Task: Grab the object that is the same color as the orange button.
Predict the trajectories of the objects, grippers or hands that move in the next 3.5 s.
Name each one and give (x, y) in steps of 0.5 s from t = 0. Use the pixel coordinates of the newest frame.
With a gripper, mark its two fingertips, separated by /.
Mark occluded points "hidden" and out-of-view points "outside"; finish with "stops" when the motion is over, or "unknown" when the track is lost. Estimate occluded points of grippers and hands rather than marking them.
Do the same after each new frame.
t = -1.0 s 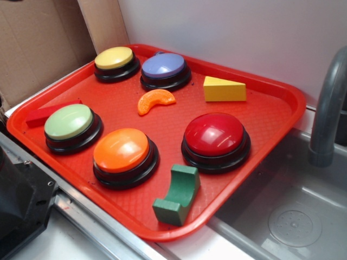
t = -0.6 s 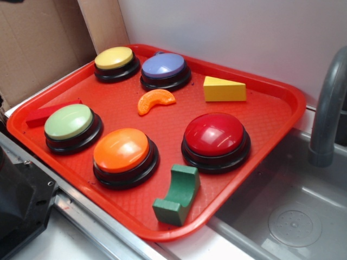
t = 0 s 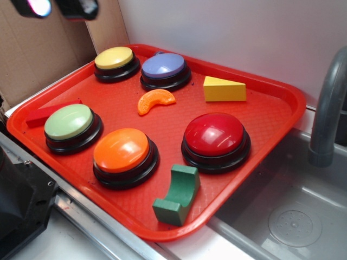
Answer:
orange toy fruit slice: (155, 100) (155, 100) (155, 100) (155, 100) (151, 100) (144, 102) (138, 102) (136, 72)
robot's right gripper: (51, 19)/(89, 19) (105, 54)/(143, 53) (126, 84)/(163, 86) (131, 107)/(165, 109) (138, 105)/(167, 106) (139, 108)/(158, 108) (133, 103)/(153, 102) (128, 65)/(148, 62)

